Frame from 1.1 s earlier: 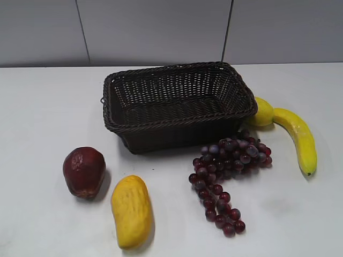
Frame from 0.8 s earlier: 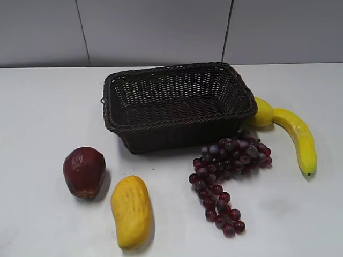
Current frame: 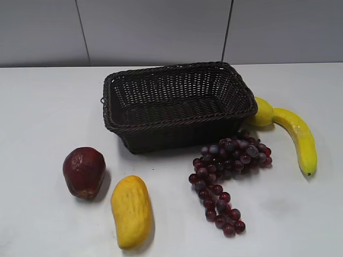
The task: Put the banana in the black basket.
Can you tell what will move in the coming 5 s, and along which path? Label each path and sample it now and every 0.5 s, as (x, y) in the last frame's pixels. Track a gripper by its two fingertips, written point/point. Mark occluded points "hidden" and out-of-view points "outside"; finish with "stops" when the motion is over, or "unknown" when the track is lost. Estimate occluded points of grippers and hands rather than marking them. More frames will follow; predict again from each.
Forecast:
yellow banana: (300, 137) (300, 137) (300, 137) (300, 137) (300, 137) (300, 137) (298, 121) (291, 49) (213, 56) (179, 98) (175, 108)
robot's right gripper: outside outside outside (329, 125)/outside (292, 128)/(316, 127) (290, 129)/(311, 128) (304, 120)/(319, 119) (305, 36)/(321, 33) (196, 51)/(203, 38) (178, 88)/(182, 71) (196, 84)/(210, 60)

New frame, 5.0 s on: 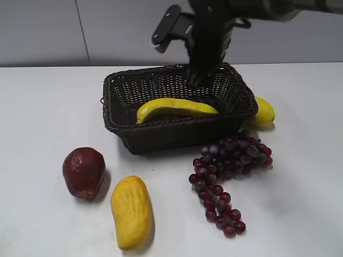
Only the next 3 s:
robot's right gripper: (196, 84)/(210, 60) (287, 71)/(316, 64) (337, 66)/outside outside outside outside outside

